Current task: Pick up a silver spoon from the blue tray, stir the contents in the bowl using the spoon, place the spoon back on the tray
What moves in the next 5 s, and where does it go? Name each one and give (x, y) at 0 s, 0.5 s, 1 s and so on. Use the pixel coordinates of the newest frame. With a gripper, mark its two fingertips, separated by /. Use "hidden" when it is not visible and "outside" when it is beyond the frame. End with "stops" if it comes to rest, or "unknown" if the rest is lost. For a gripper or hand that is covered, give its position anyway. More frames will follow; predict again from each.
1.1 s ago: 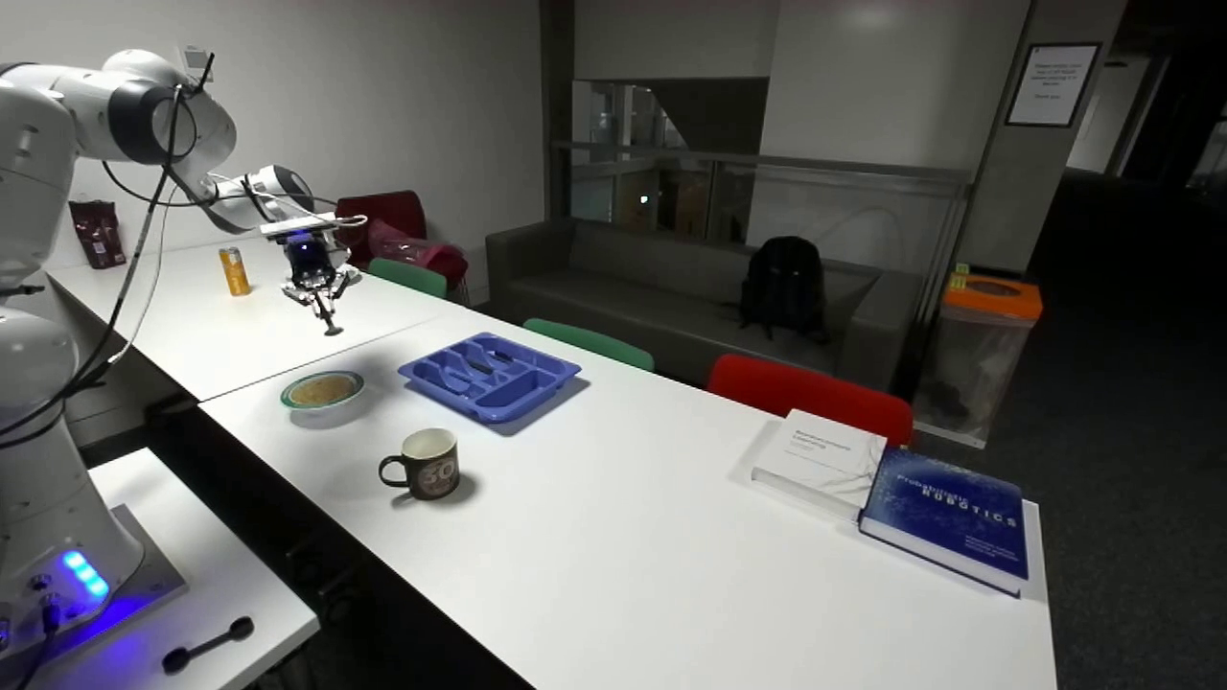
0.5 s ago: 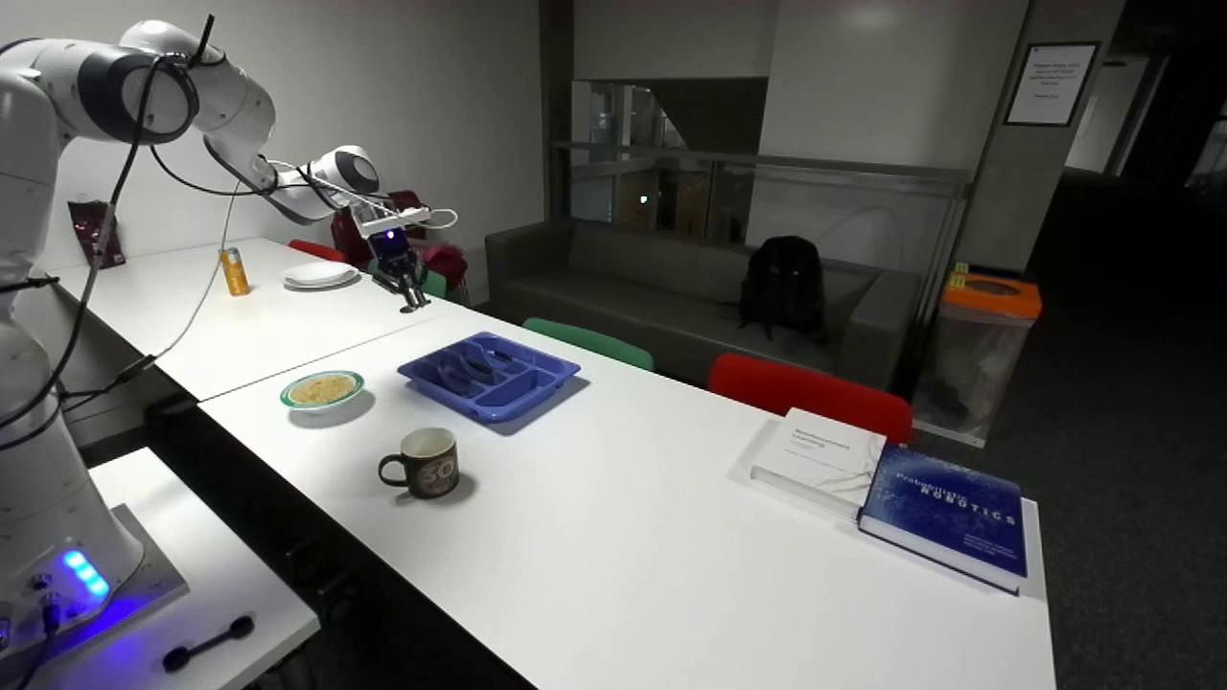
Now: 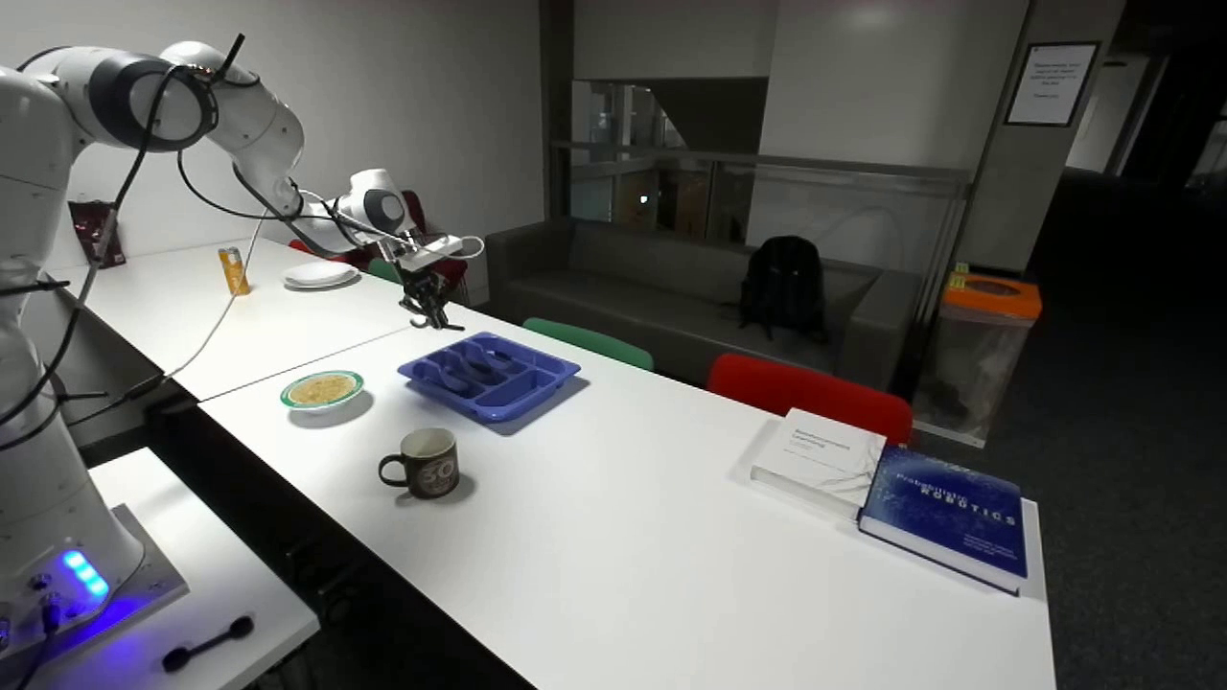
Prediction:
silver spoon: (439, 326) (428, 344) (438, 348) (450, 352) (460, 355) (462, 360) (463, 365) stops
gripper: (445, 326)/(441, 329) (439, 347)/(436, 349) (444, 344)/(440, 347) (456, 343)/(452, 345) (466, 351)/(462, 353) (468, 361)/(464, 364) (469, 368)/(465, 370) (474, 370)/(469, 372) (478, 369)/(473, 371) (478, 370)/(472, 372) (482, 364)/(460, 374)

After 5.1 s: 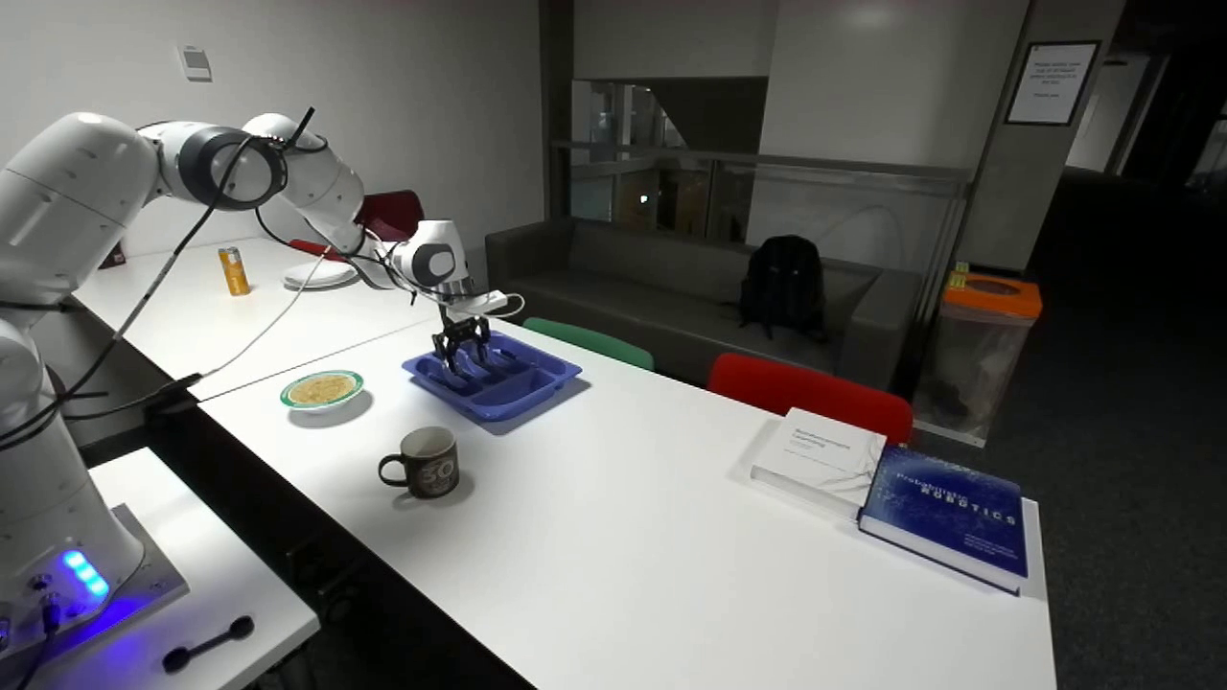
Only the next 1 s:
gripper: (483, 362)/(458, 373) (464, 336)/(432, 350) (394, 334)/(356, 345)

